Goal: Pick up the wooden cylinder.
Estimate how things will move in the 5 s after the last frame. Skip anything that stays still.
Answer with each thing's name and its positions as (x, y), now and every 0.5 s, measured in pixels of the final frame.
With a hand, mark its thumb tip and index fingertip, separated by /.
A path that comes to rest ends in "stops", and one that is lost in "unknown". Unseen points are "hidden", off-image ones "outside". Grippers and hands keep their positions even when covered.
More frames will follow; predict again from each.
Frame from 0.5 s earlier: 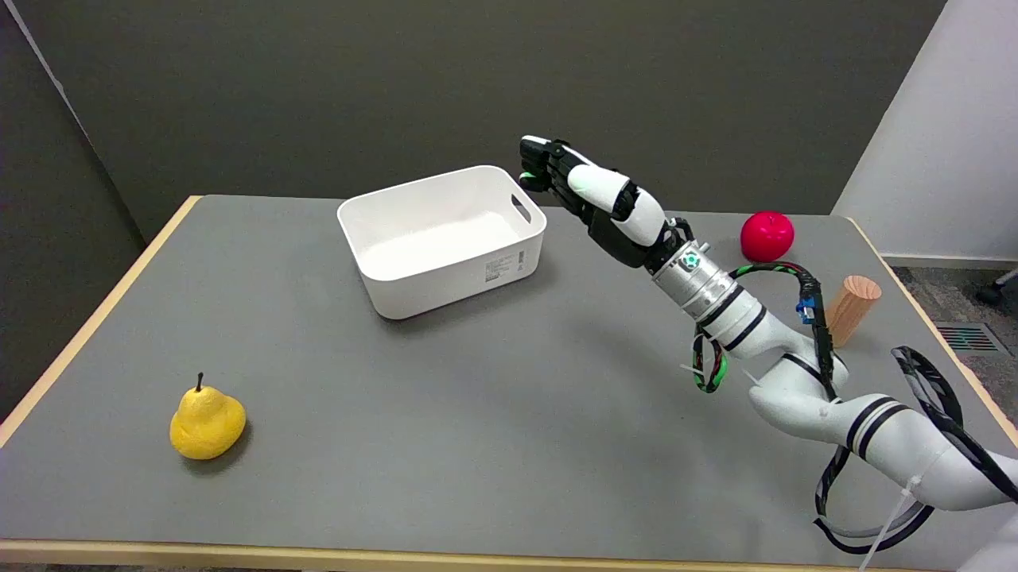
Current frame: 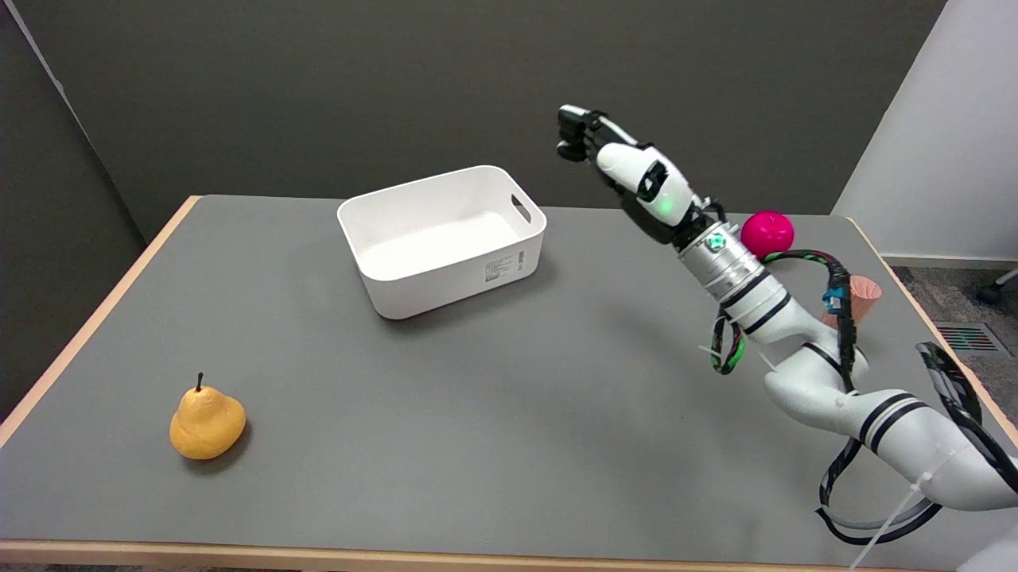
robot hand: (595, 148)/(563, 111) (699, 115)/(683, 73) (803, 82)/(803, 34) (877, 75)/(887, 27) (905, 107)/(918, 65) (933, 140)/(948, 104) (948, 169)/(952, 142) (946, 195)/(935, 178) (920, 218)/(907, 204) (895, 239)/(880, 229) (876, 250)/(864, 245)

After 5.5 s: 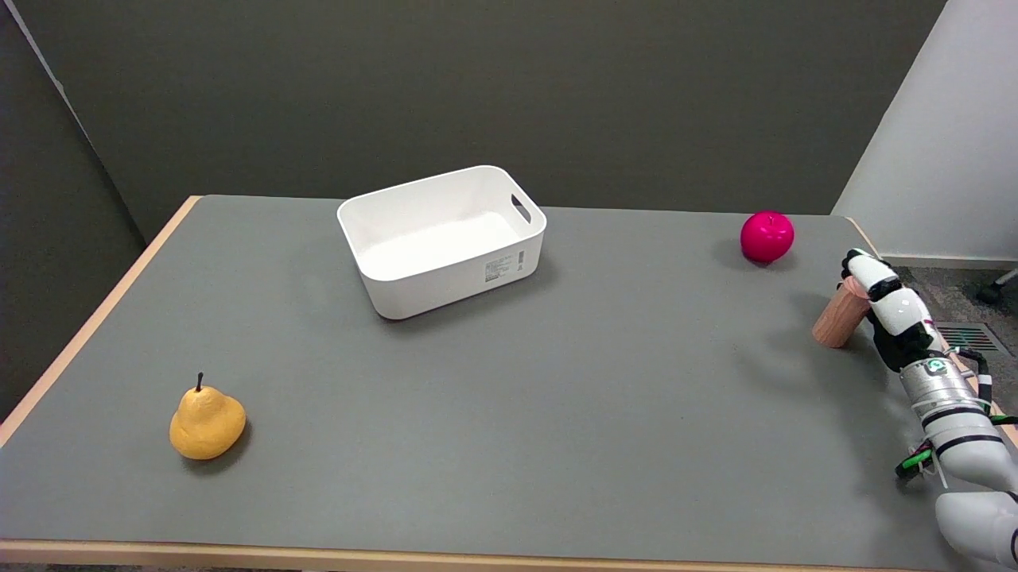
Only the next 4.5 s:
wooden cylinder: (846, 311) (846, 311) (846, 311) (845, 310) (843, 310) (843, 307) (848, 310) (849, 309) (848, 300) (845, 286)
robot hand: (851, 261)/(851, 253) (837, 272)/(846, 249) (822, 283)/(845, 246) (818, 289)/(841, 245) (819, 291)/(837, 248) (818, 285)/(815, 273) (820, 293)/(821, 284) (821, 295)/(824, 283) (820, 289)/(823, 275) (816, 276)/(821, 261)

